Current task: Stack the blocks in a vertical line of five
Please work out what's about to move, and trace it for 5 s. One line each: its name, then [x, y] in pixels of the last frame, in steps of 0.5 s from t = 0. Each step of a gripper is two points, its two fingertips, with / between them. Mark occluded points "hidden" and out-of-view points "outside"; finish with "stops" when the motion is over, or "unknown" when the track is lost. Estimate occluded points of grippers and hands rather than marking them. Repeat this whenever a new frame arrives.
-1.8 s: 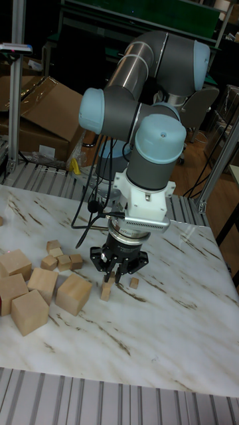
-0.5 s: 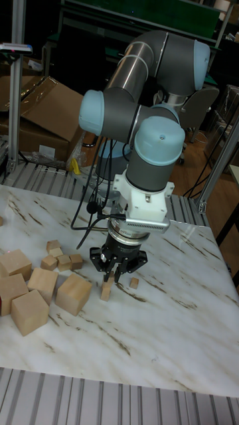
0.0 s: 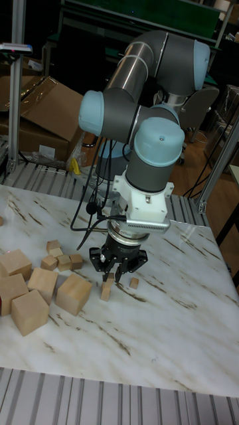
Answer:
black two-finger gripper: [105, 281]/[117, 282] [104, 281]/[116, 282] [103, 280]/[116, 281] [102, 280]/[115, 281] [99, 278]/[116, 278] [97, 276]/[116, 276] [109, 277]/[126, 277] [120, 278]/[137, 279] [132, 279]/[148, 280] [132, 282]/[147, 282] [132, 284]/[147, 283]

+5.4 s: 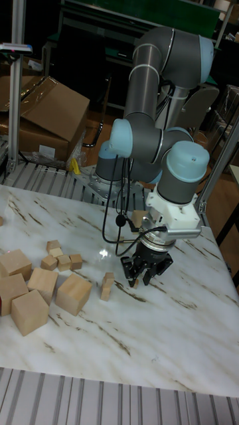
small wooden cube: [134, 283] [133, 281] [132, 280] [131, 278] [131, 276] [132, 275] [131, 273] [126, 270] [119, 267] [115, 266] [114, 267]
black two-finger gripper: [131, 286]/[146, 285] [130, 285]/[142, 284] [128, 284]/[139, 283] [126, 283]/[135, 282] [126, 281]/[135, 281] [127, 280]/[136, 281] [125, 279]/[135, 280] [120, 275]/[130, 277] [113, 273]/[123, 274] [109, 272]/[119, 273] [109, 273]/[119, 274]

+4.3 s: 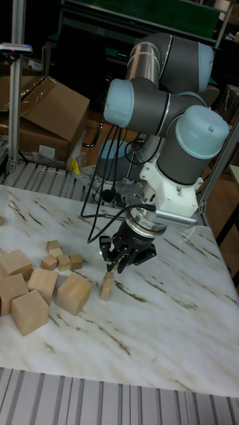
small wooden cube: [115, 266] [115, 267] [114, 268] [114, 268] stops
black two-finger gripper: [109, 271]/[119, 273] [109, 272]/[119, 274] [108, 273]/[119, 275] [108, 274]/[119, 276] stops

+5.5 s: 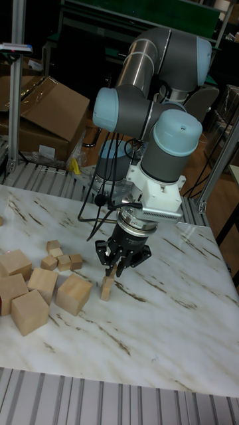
small wooden cube: [113, 270] [113, 271] [113, 272] [114, 273] [114, 273] [114, 273] [114, 273] [114, 273] [114, 273] [115, 274] [116, 274]
black two-finger gripper: [108, 275]/[118, 276] [107, 275]/[119, 276] [107, 275]/[119, 275] [108, 272]/[120, 273] [112, 267]/[124, 269] [120, 268]/[132, 269] [118, 271]/[134, 271] [114, 272]/[130, 272] [110, 272]/[124, 274] [111, 275]/[122, 277] [111, 278]/[120, 280]

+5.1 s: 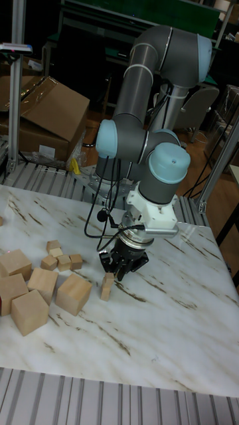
small wooden cube: [116, 274] [118, 272] [120, 270] [120, 267] [121, 264] [121, 262] [116, 267] [114, 270] [113, 272] stops
black two-finger gripper: [111, 279]/[120, 280] [113, 277]/[122, 278] [114, 276]/[124, 276] [115, 273]/[125, 274] [115, 270]/[126, 271] [115, 268]/[126, 270] [110, 273]/[121, 275] [108, 275]/[119, 277] [107, 278]/[118, 279] stops

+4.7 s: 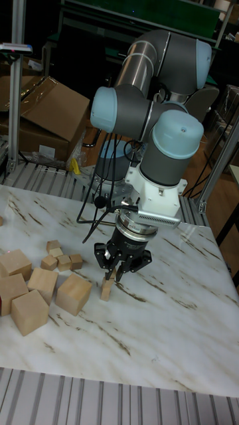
black two-finger gripper: [107, 279]/[118, 281] [107, 279]/[117, 281] [107, 279]/[117, 280] [107, 279]/[117, 280] [107, 279]/[117, 280] [107, 279]/[117, 280] [107, 279]/[118, 280] [107, 279]/[119, 280] [106, 279]/[121, 280] [105, 277]/[123, 277] [104, 275]/[125, 275]

